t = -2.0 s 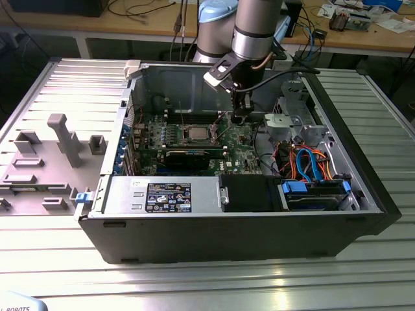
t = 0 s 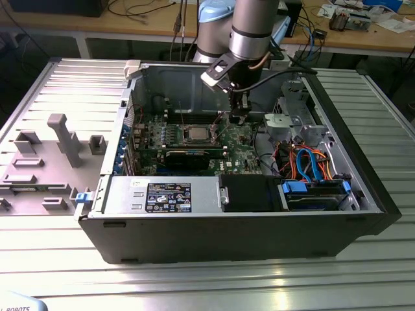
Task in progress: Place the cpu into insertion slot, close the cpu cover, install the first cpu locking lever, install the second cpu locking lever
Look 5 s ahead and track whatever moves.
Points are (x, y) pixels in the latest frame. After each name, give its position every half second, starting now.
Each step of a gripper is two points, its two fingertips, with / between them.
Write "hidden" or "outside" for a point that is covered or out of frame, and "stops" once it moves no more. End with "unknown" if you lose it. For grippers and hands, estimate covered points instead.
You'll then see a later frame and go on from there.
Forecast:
gripper: (234, 122)/(234, 122) (234, 122)/(234, 122) (233, 122)/(233, 122) (233, 122)/(233, 122) (232, 122)/(232, 122) (231, 122)/(231, 122) (230, 122)/(230, 122) (228, 122)/(228, 122) stops

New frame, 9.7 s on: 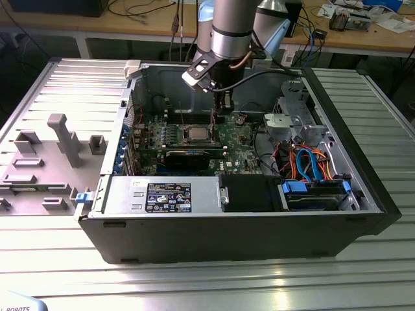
metal CPU socket cover: (213, 125) (212, 125) (212, 125) (211, 125) (211, 126) (210, 126) (210, 126) (210, 126) (210, 126) (208, 127) (200, 132)

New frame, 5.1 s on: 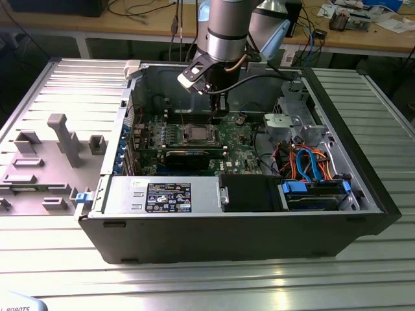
gripper: (215, 123)/(215, 123) (214, 123)/(214, 123) (214, 123)/(214, 123) (212, 124)/(212, 124) (208, 124)/(208, 124) (208, 125)/(208, 124) (208, 125)/(208, 125) (207, 125)/(207, 124) stops

